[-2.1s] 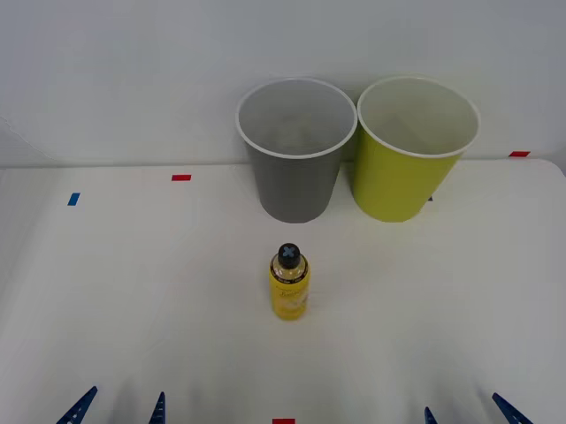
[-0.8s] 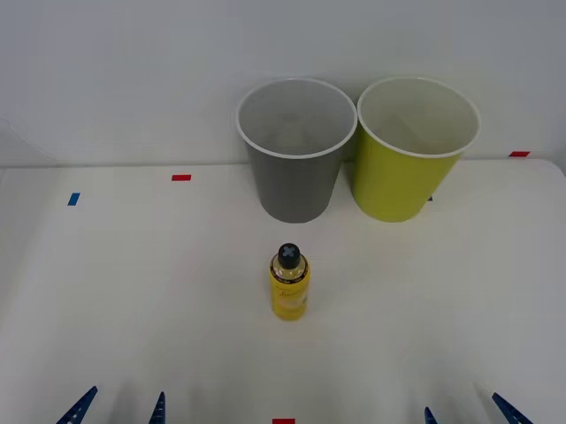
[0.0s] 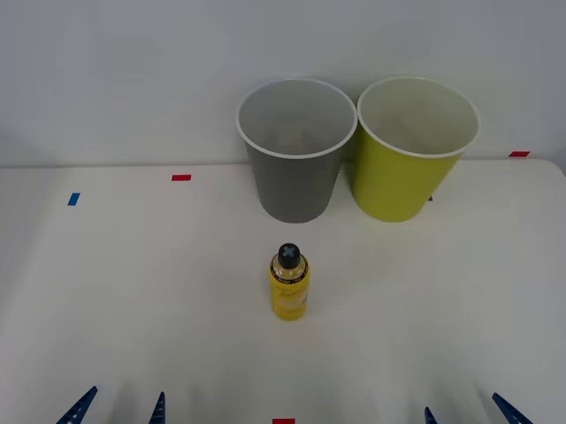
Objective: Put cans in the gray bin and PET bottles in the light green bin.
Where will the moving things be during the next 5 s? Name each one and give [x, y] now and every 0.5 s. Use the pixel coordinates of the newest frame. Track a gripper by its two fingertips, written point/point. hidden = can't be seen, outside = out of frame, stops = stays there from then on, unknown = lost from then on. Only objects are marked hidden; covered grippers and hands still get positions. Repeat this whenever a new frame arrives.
robot's left gripper: [160, 396]/[98, 390] [160, 396]/[98, 390] [160, 396]/[98, 390] [160, 396]/[98, 390] [160, 396]/[98, 390] [167, 377]/[105, 369] [216, 358]/[160, 331] [246, 340]/[195, 304] [268, 320]/[219, 285] [292, 316]/[244, 278] [306, 300]/[258, 265]

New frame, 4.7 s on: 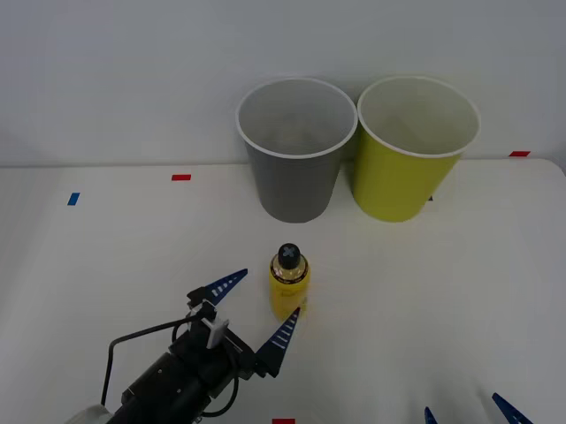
yellow PET bottle with black cap: [289, 284] [289, 284] [289, 284] [287, 279] [284, 275] [273, 256] [258, 216] [245, 144] [277, 84] [338, 39] [401, 19]
robot's left gripper: [296, 310]/[248, 274] [310, 292]/[262, 257] [325, 278]/[276, 245] [318, 271]/[284, 247] [303, 264]/[293, 257] [291, 252]/[280, 245] [273, 195]/[260, 190] [260, 130]/[245, 125] [299, 70]/[283, 63] [371, 23]/[356, 17] [430, 5]/outside

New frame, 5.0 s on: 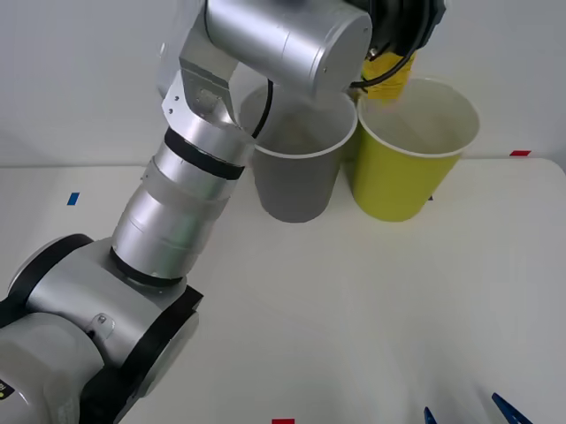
yellow PET bottle with black cap: [401, 19] [443, 34] [442, 40] [439, 46] [436, 54] [406, 148] [408, 163] [408, 167] [406, 169] [404, 169] [402, 168]
robot's left gripper: [430, 5]/outside [469, 18]/[453, 12] [461, 31]/[446, 25] [460, 33]/[445, 28] [459, 36]/[444, 32] [485, 39]/[427, 23] [524, 50]/[446, 31] [394, 124]/[333, 100] [292, 177]/[237, 155] [227, 222]/[168, 205] [193, 257]/[133, 243]

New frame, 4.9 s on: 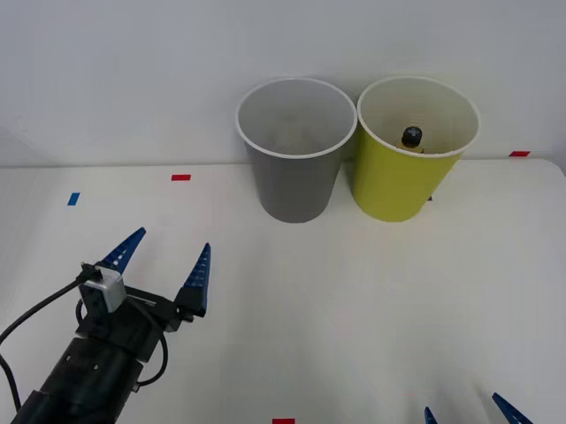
robot's left gripper: [202, 250]/[143, 235] [152, 305]/[93, 303] [150, 378]/[86, 375] [147, 407]/[81, 404] stops

